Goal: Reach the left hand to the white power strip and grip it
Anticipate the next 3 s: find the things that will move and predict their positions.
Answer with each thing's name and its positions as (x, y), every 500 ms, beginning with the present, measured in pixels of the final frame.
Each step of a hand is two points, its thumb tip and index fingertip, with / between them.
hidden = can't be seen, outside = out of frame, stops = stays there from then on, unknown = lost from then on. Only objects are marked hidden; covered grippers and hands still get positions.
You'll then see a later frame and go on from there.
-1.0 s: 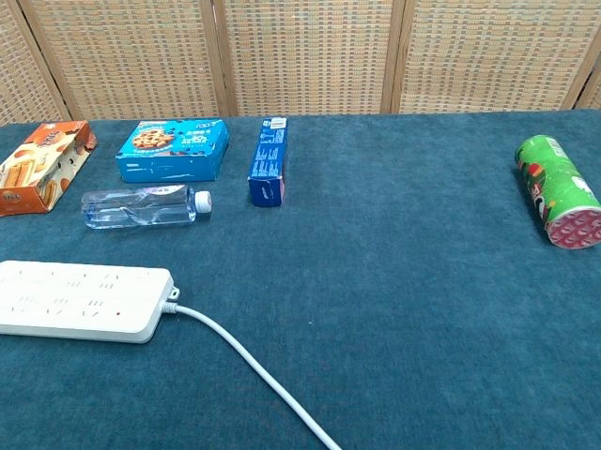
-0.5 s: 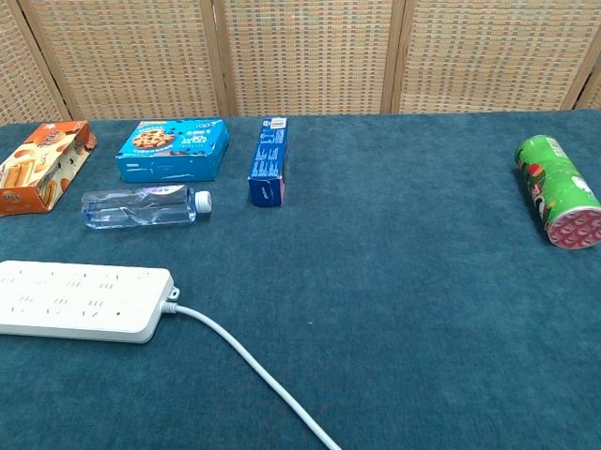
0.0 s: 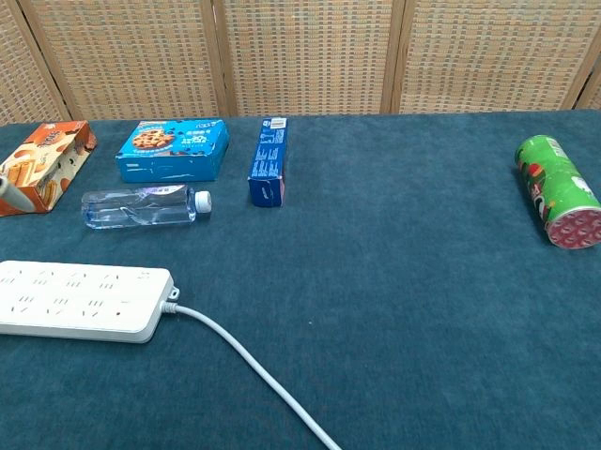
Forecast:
left robot hand: (0, 225)/(33, 210) (57, 270)/(115, 267) (74, 292)/(128, 289) (77, 298)/(130, 296) (44, 235)/(80, 219) (0, 141)/(9, 101) outside

